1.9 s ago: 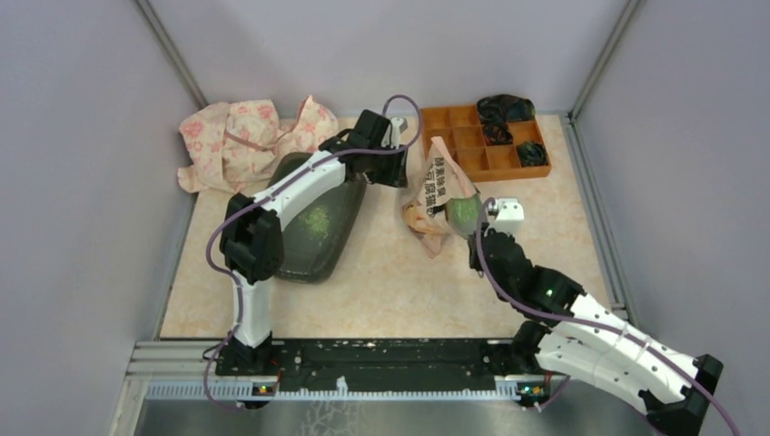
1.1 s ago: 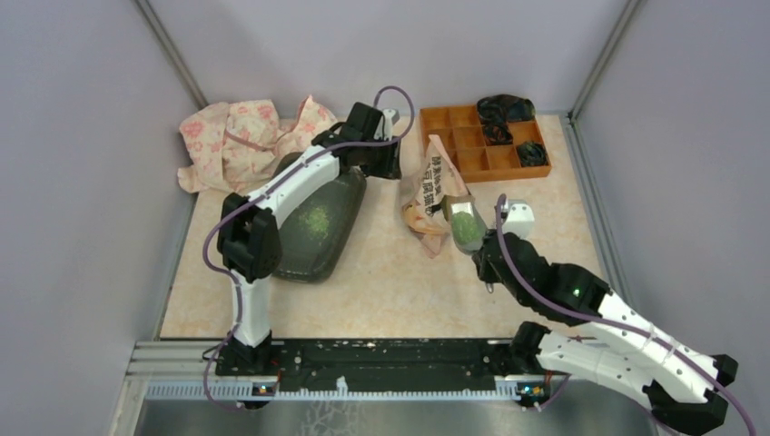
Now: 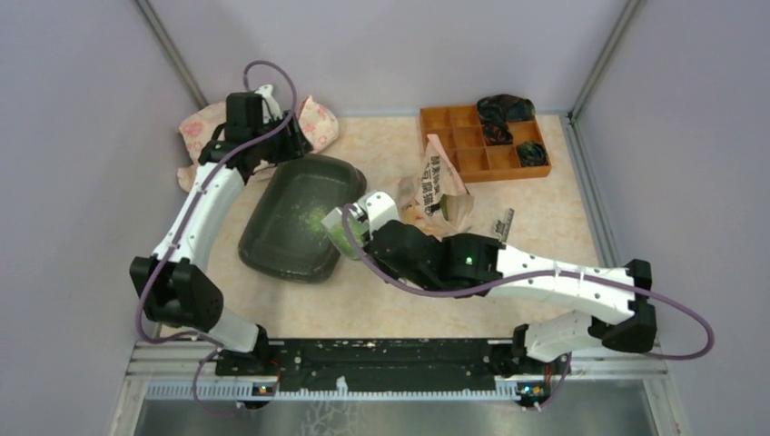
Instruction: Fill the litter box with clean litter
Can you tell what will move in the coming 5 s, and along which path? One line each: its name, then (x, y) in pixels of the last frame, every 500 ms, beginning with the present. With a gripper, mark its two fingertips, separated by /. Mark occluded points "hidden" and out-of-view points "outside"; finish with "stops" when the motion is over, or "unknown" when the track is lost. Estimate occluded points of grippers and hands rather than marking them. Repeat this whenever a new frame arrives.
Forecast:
metal scoop: (353, 238) (329, 221) (327, 197) (313, 205) (308, 206) (318, 204) (318, 197) (319, 187) (375, 195) (448, 211) (458, 218)
robot's left gripper: (295, 151)/(313, 147) (274, 165)/(291, 159) (272, 166)/(289, 160) (274, 166)/(290, 160) (275, 166)/(291, 160) (275, 166)/(291, 160) (275, 166)/(291, 160) (275, 165)/(291, 158) (309, 153)/(325, 149) (368, 166)/(384, 165) (374, 158)/(390, 157)
robot's right gripper: (373, 254)/(376, 252) (345, 229)/(348, 227) (341, 207)/(343, 206) (319, 209)/(320, 210) (321, 207)/(321, 210) (331, 212)/(331, 214) (324, 198)/(324, 201) (322, 188)/(324, 189) (391, 194)/(394, 193) (465, 230)/(468, 230) (483, 234)/(486, 234)

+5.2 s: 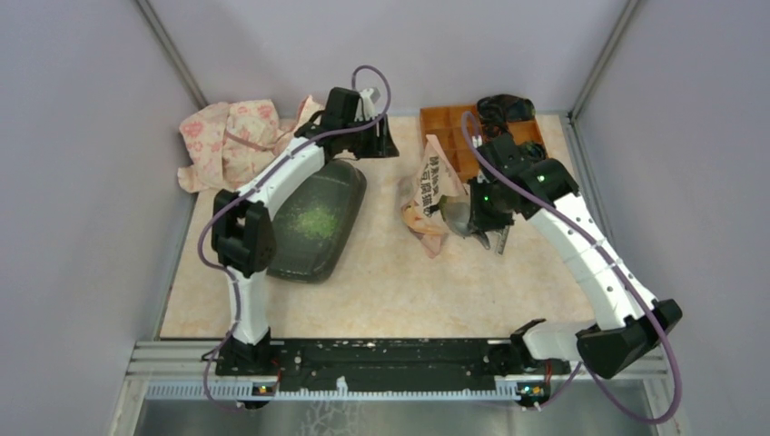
metal scoop: (462, 220) (448, 217) (444, 219) (441, 217) (440, 214) (440, 208) (443, 205) (446, 208) (441, 209) (434, 209) (430, 211)
robot's left gripper: (384, 155)/(399, 154) (406, 167)/(420, 167) (407, 166)/(421, 167) (408, 169)/(423, 170) (410, 174)/(424, 175) (407, 179)/(421, 180) (400, 170)/(415, 171) (395, 164)/(410, 165) (390, 160)/(406, 162) (384, 157)/(400, 160) (383, 157)/(400, 160)
robot's right gripper: (473, 229)/(476, 229) (460, 217)/(463, 217) (452, 226)/(455, 226) (444, 227)/(447, 227) (442, 217)/(444, 217) (441, 211)/(443, 210) (451, 177)/(451, 177) (455, 191)/(455, 191) (444, 206)/(450, 205) (428, 215)/(435, 213) (431, 214)/(441, 212)

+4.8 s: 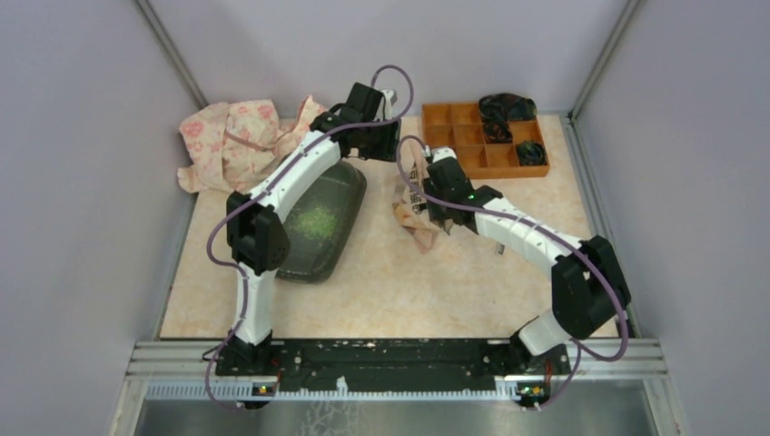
metal scoop: (431, 210) (428, 212) (429, 211) (434, 209) (441, 211) (448, 213) (451, 225) (454, 235) (445, 240) (427, 241) (410, 238)
robot's left gripper: (383, 157)/(400, 159) (383, 161)/(400, 163) (383, 161)/(400, 163) (383, 163)/(400, 166) (383, 163)/(400, 166) (382, 165)/(399, 168) (382, 161)/(398, 164) (376, 157)/(393, 160) (363, 149)/(379, 149) (343, 141)/(360, 140) (313, 142)/(329, 139)
robot's right gripper: (433, 209)/(442, 207) (428, 226)/(437, 224) (431, 216)/(436, 215) (433, 214)/(438, 213) (443, 199)/(448, 198) (455, 219)/(461, 218) (455, 239)/(461, 238) (458, 252)/(464, 251) (449, 260)/(455, 259) (429, 263)/(435, 261) (413, 260)/(420, 259)

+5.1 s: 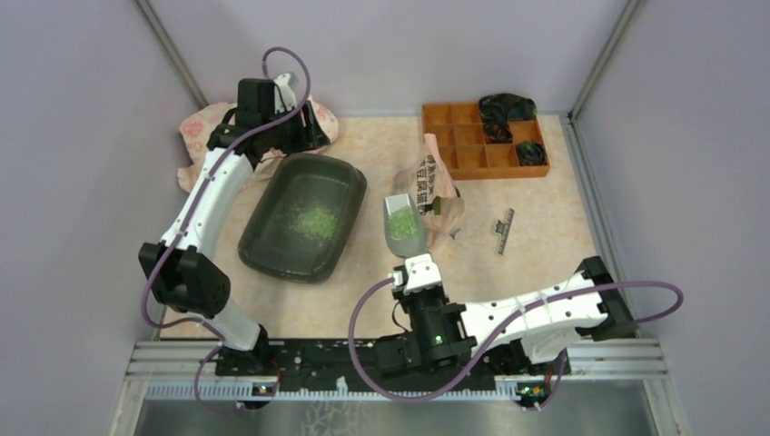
metal scoop: (407, 237) (364, 246) (316, 229) (321, 220) (318, 217) (324, 207) (319, 201) (312, 194) (332, 208) (375, 237) (418, 266)
robot's left gripper: (311, 144)/(328, 141) (294, 150)/(311, 145) (279, 157)/(295, 151) (268, 154)/(283, 148) (268, 154)/(283, 148) (269, 154)/(284, 148) (269, 154)/(284, 148) (270, 154)/(285, 148) (272, 153)/(288, 147) (297, 139)/(313, 136) (327, 137)/(344, 136)
robot's right gripper: (410, 260)/(416, 259) (371, 278)/(377, 275) (322, 244)/(327, 241) (330, 217)/(335, 214) (322, 219)/(327, 217) (334, 206)/(337, 208) (324, 201)/(326, 205) (325, 196)/(327, 200) (335, 190)/(339, 191) (402, 214)/(406, 212) (432, 271)/(436, 269)

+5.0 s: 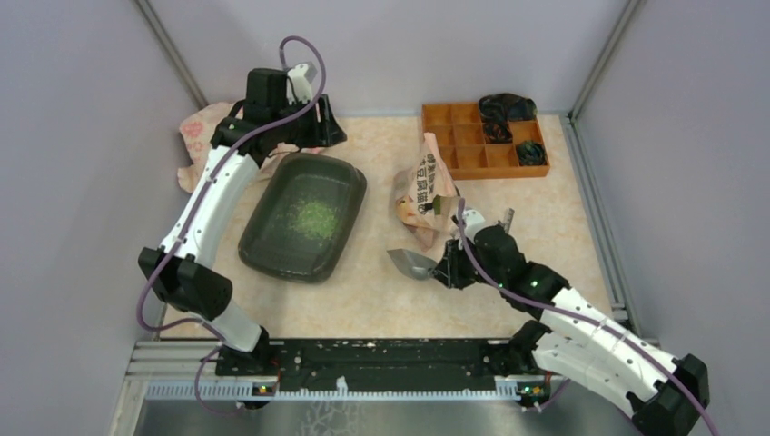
peach printed litter bag: (428, 194) (428, 194) (428, 194) (428, 194) (428, 193) (425, 188) (421, 173) stops
robot's left gripper: (328, 137)/(345, 137) (332, 141)/(349, 140) (334, 142)/(351, 141) (339, 144)/(356, 143) (358, 132)/(375, 132) (357, 136)/(374, 137) (358, 141)/(375, 141) (433, 222)/(441, 222) (416, 172)/(426, 175) (379, 135)/(390, 135) (383, 150)/(392, 148)
robot's right gripper: (432, 271)/(436, 270) (428, 275)/(432, 273) (429, 289)/(440, 285) (428, 233)/(444, 231) (432, 181)/(451, 179) (440, 146)/(440, 146) (421, 111)/(421, 111) (411, 144)/(411, 144) (413, 138)/(440, 134) (439, 175)/(466, 171) (424, 165)/(448, 158)

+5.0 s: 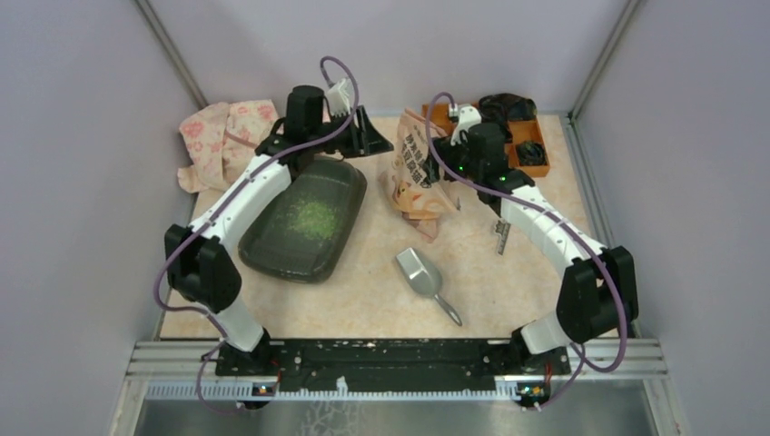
peach printed litter bag: (421, 175) (422, 181) (424, 182) (424, 181) (424, 186) (423, 190) (422, 190) (421, 190) (422, 189) stops
robot's left gripper: (383, 148)/(392, 147) (398, 173)/(405, 171) (406, 159)/(413, 157) (407, 159)/(414, 156) (413, 159)/(420, 157) (372, 160)/(379, 157) (375, 156)/(381, 152) (387, 138)/(393, 134) (394, 161)/(400, 157) (402, 151)/(408, 148) (403, 152)/(408, 148)
robot's right gripper: (425, 165)/(449, 158) (430, 162)/(431, 162) (430, 163)/(440, 159) (433, 137)/(436, 136) (415, 147)/(415, 146) (412, 160)/(412, 160) (407, 166)/(407, 166) (404, 177)/(404, 176) (397, 185)/(409, 174) (432, 122)/(456, 114) (419, 161)/(439, 155)

